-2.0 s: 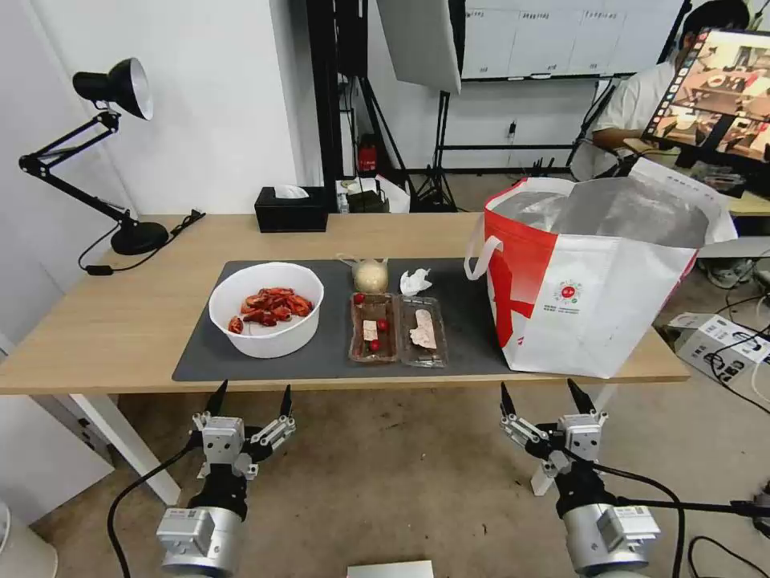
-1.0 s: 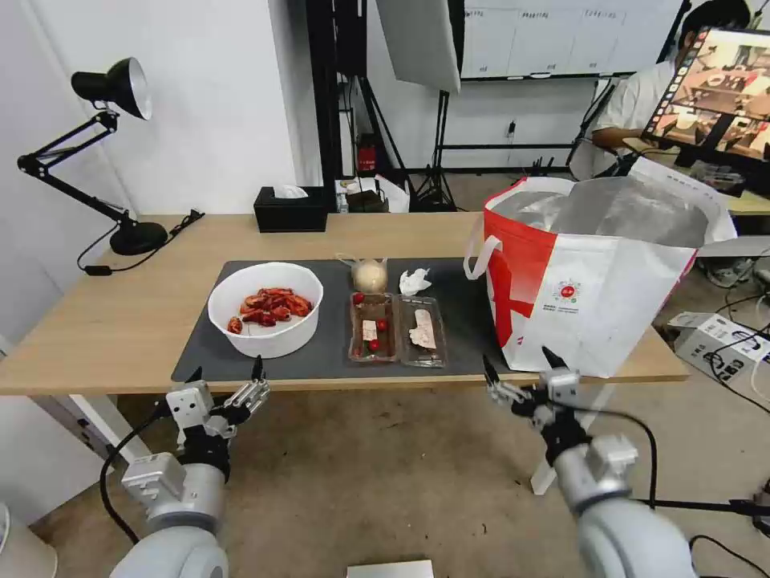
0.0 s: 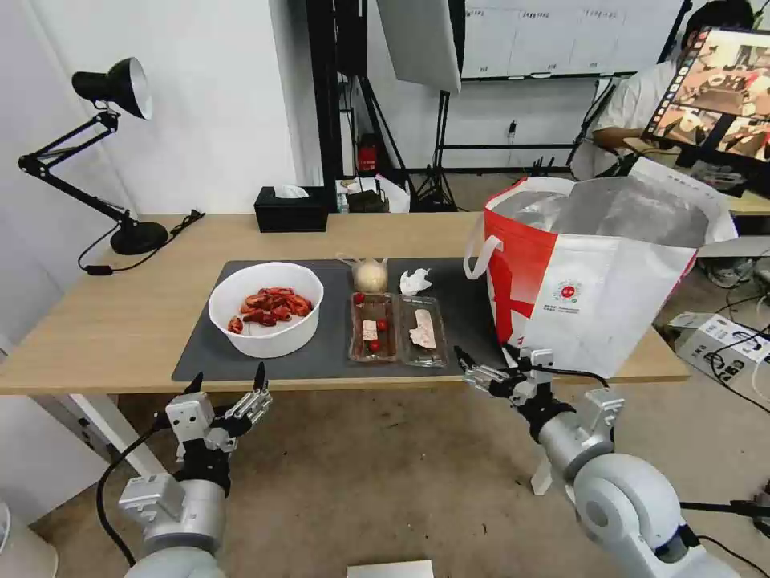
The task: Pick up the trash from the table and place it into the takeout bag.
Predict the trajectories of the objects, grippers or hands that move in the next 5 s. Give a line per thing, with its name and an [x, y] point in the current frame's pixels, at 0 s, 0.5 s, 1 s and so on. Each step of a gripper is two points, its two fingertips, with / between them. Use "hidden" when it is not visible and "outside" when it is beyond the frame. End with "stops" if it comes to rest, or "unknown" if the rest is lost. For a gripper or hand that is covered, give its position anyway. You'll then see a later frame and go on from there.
robot's left gripper: [200, 378]/[263, 365] [203, 381]/[266, 368] [204, 381]/[267, 369] [208, 380]/[273, 376] [208, 383]/[273, 381] [208, 382]/[273, 380] [206, 384]/[271, 382] [207, 388]/[271, 385] stops
robot's right gripper: [503, 346]/[456, 350] [490, 355]/[446, 355] [494, 355]/[448, 356] [513, 356]/[465, 358] [517, 363]/[467, 365] [478, 362]/[445, 341] [432, 373]/[418, 332] [421, 375]/[410, 333] [411, 373]/[400, 332] stops

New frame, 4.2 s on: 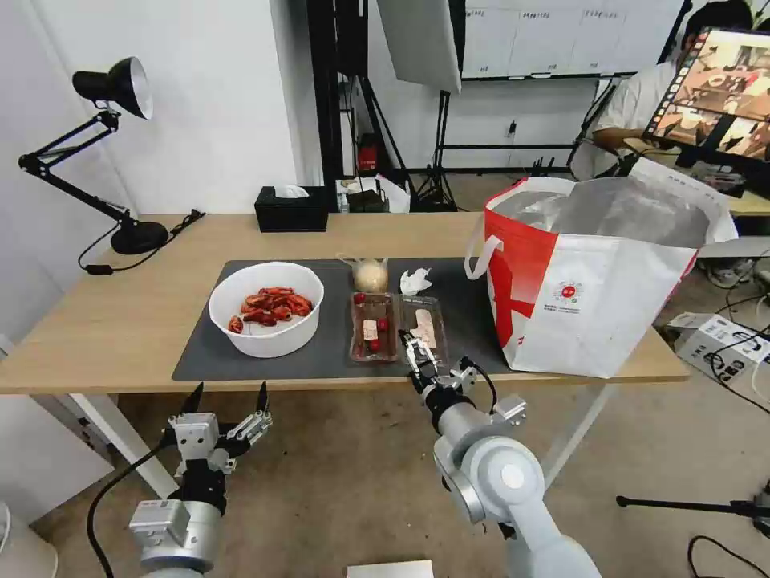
clear plastic clamshell box: [397, 329] [397, 329] [397, 329] [390, 325] [383, 322] stops
robot's left gripper: [201, 388]/[266, 385] [204, 391]/[269, 387] [204, 391]/[268, 388] [203, 390]/[267, 387] [202, 391]/[266, 387] [199, 390]/[264, 387] [193, 388]/[258, 385] [193, 389]/[259, 386] [194, 389]/[260, 386] [195, 388]/[260, 385] [216, 369]/[275, 361]
robot's right gripper: [410, 374]/[399, 333] [410, 373]/[399, 332] [406, 370]/[395, 329] [406, 361]/[395, 320] [417, 344]/[393, 311] [416, 312]/[387, 283] [401, 270]/[359, 269] [375, 271]/[359, 278] [367, 297]/[367, 297] [367, 299]/[367, 299] [369, 281]/[369, 281]

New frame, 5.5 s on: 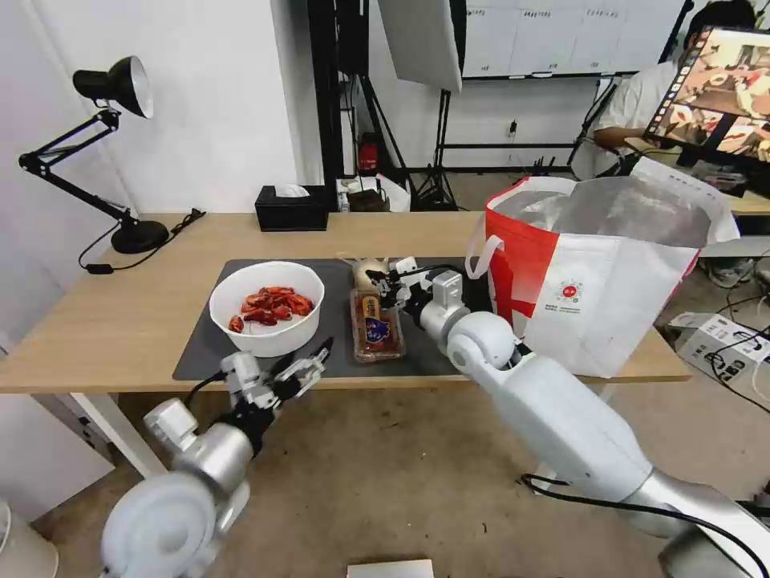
clear plastic clamshell box: [378, 324] [378, 324] [378, 324] [378, 324] [378, 324] [378, 324] [378, 324] [378, 324] [376, 322] [375, 313] [375, 304]
robot's left gripper: [300, 352]/[338, 335] [327, 335]/[361, 318] [337, 342]/[370, 323] [341, 342]/[372, 320] [346, 342]/[376, 320] [353, 343]/[383, 321] [352, 343]/[380, 323] [353, 343]/[379, 324] [361, 337]/[374, 328] [364, 332]/[364, 332] [365, 324]/[365, 324]
robot's right gripper: [371, 271]/[371, 271] [388, 266]/[388, 266] [396, 273]/[395, 273] [392, 273]/[391, 274] [392, 275]/[392, 275] [389, 277]/[389, 277] [375, 292]/[375, 292] [375, 297]/[375, 297] [377, 299]/[377, 299] [375, 298]/[375, 298] [407, 267]/[400, 269]

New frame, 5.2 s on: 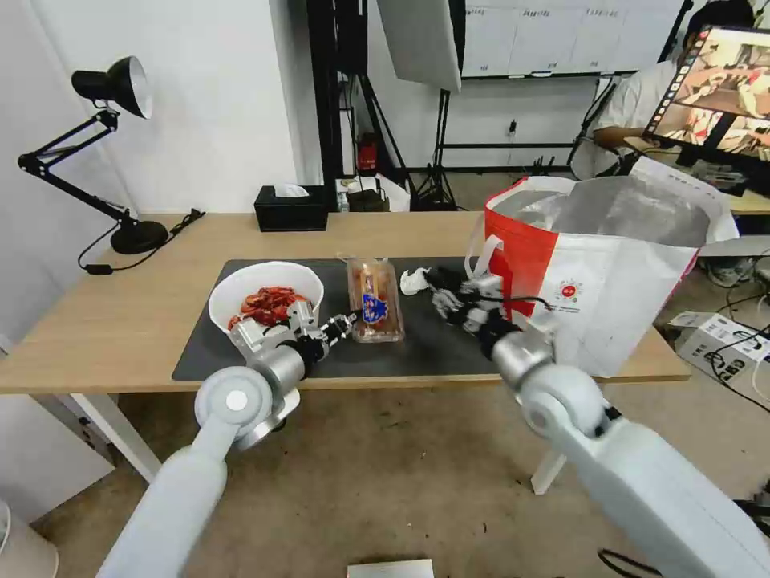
clear plastic clamshell box: [374, 300] [356, 228] [394, 163] [482, 147] [561, 149] [585, 173] hidden hidden hidden hidden hidden
robot's left gripper: [362, 312]/[362, 312] [342, 264]/[342, 264] [364, 180]/[364, 180] [473, 146]/[473, 146] [545, 166]/[545, 166] [557, 189]/[568, 191] [489, 145]/[537, 145] [316, 209]/[367, 220] [233, 291]/[289, 301] [196, 349]/[256, 354] [201, 385]/[260, 391]
robot's right gripper: [440, 270]/[424, 275] [496, 289]/[451, 302] [530, 381]/[474, 393] [529, 404]/[471, 415] [530, 399]/[473, 409] [531, 398]/[474, 407] [525, 391]/[468, 402] [521, 377]/[464, 387] [523, 363]/[465, 374] [530, 369]/[473, 374] [521, 385]/[468, 393]

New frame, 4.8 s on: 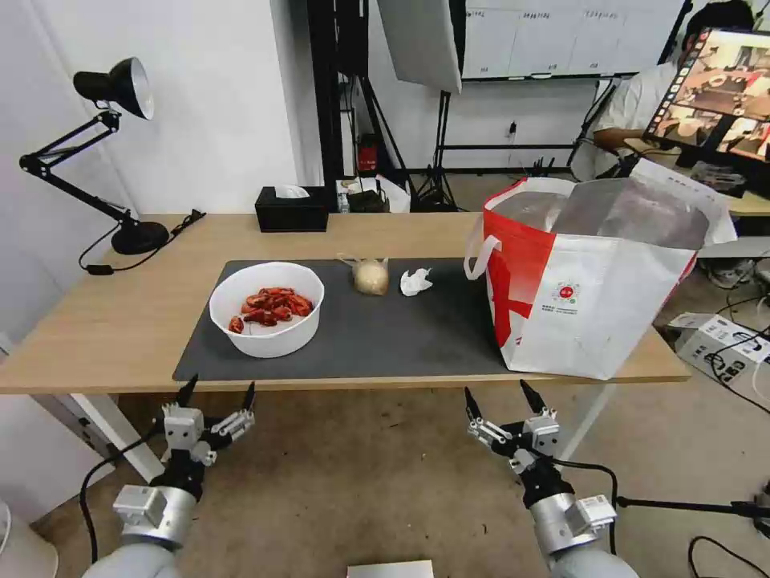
robot's left gripper: [195, 378]/[254, 383] [208, 382]/[266, 389] [210, 378]/[268, 385] [210, 376]/[267, 383] [215, 377]/[271, 384] [219, 380]/[274, 386] [216, 380]/[272, 385] [217, 381]/[273, 386] [218, 383]/[274, 387] stops
robot's right gripper: [521, 383]/[467, 390] [520, 382]/[466, 390] [491, 328]/[439, 345] [448, 297]/[400, 315] [456, 297]/[408, 302] [448, 280]/[402, 282] [443, 270]/[398, 270] [436, 269]/[393, 269] [430, 271]/[388, 272] [433, 269]/[391, 271] [435, 272]/[394, 273]

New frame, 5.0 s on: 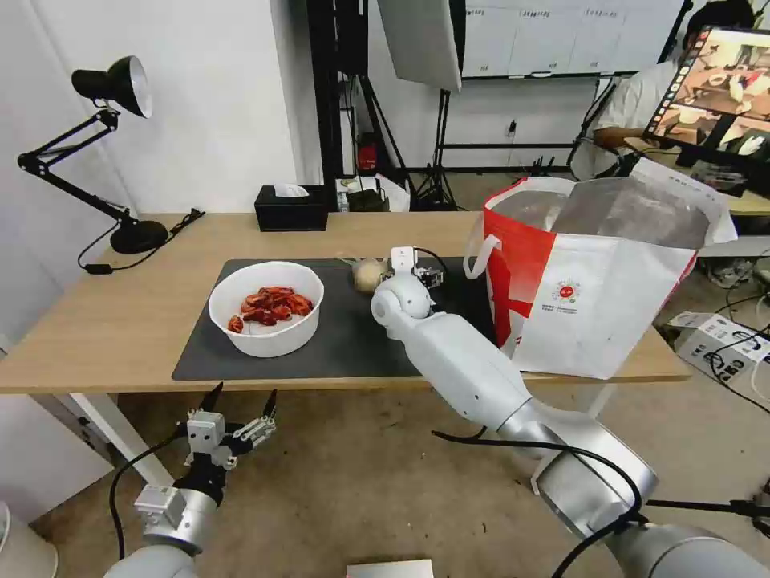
crumpled white tissue: [415, 282] hidden hidden hidden hidden hidden hidden [472, 201] [562, 155] [593, 163] hidden
red and white takeout bag: [592, 270] [592, 270] [592, 270] [596, 272] [606, 275] stops
robot's right gripper: [435, 272]/[394, 273] [439, 276]/[399, 278] [441, 280]/[401, 282] [432, 284]/[411, 285] [422, 288]/[422, 288] [423, 278]/[423, 278] [426, 242]/[425, 242] [450, 203]/[450, 203] [587, 133]/[587, 133] [593, 181]/[584, 182] [618, 182]/[570, 186]

